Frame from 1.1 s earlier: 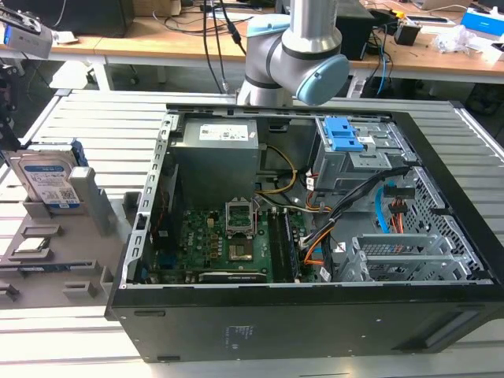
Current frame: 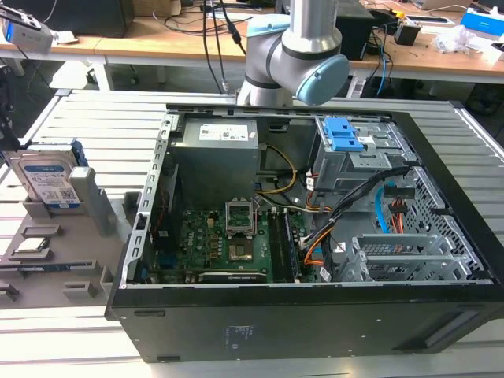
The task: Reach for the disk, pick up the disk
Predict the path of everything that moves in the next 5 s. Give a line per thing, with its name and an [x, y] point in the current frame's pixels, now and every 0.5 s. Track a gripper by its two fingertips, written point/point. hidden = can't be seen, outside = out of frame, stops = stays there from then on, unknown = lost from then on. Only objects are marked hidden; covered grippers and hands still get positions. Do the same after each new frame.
black two-finger gripper: [0, 167]/[16, 150] [0, 167]/[16, 150] [0, 166]/[16, 148] [1, 160]/[18, 141] [2, 155]/[19, 135] [3, 149]/[21, 129] [5, 146]/[23, 124] [11, 149]/[28, 127] [17, 153]/[33, 130] [22, 158]/[37, 134] [24, 161]/[39, 139]

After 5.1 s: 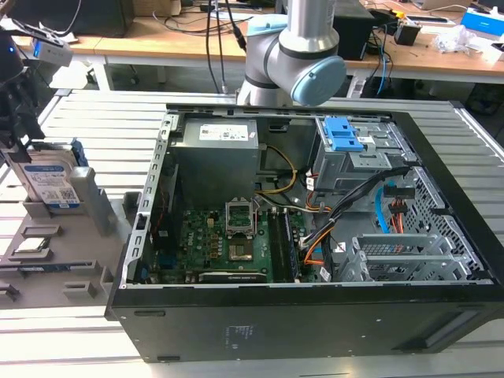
black two-finger gripper: [24, 162]/[39, 139] [25, 164]/[40, 141] [26, 166]/[41, 144] [28, 169]/[43, 146] [29, 172]/[44, 149] [28, 174]/[43, 151] [26, 175]/[41, 152] [26, 175]/[39, 154] [28, 172]/[35, 160] stops

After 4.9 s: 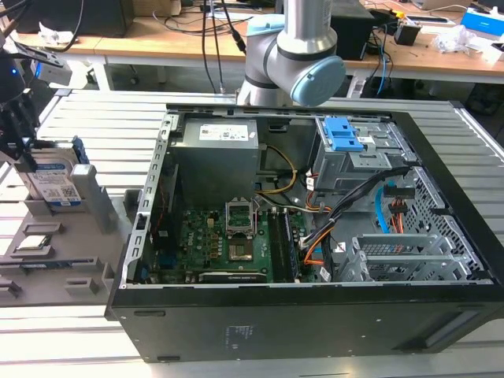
hard disk in blue caddy: [54, 176] [54, 176] [53, 175] [52, 173] [51, 170] [51, 169] [50, 167] [49, 164] [48, 161] [46, 159] [45, 156]
black two-finger gripper: [28, 172]/[35, 161] [28, 171]/[35, 160] [28, 170]/[34, 159] [27, 168]/[33, 157] [25, 167]/[32, 156] [24, 165]/[31, 154] [23, 163]/[29, 152] [22, 160]/[28, 149] [20, 157]/[26, 146] [18, 154]/[25, 143] [17, 151]/[23, 140]

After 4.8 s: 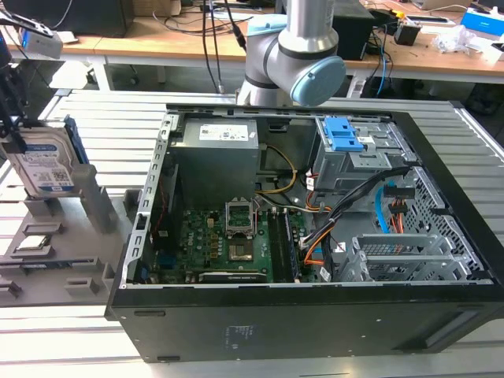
hard disk in blue caddy: [46, 158] [44, 154] [43, 150] [41, 148] [40, 145] [39, 143] [38, 139] [36, 135] [34, 130] [33, 126] [31, 121]
black two-finger gripper: [17, 153]/[24, 142] [15, 148]/[22, 137] [13, 144]/[20, 133] [12, 142]/[18, 131] [10, 139]/[16, 128] [9, 135]/[15, 124] [7, 132]/[13, 121] [4, 127]/[10, 116] [3, 122]/[8, 111] [1, 117]/[6, 106] [0, 112]/[3, 101]

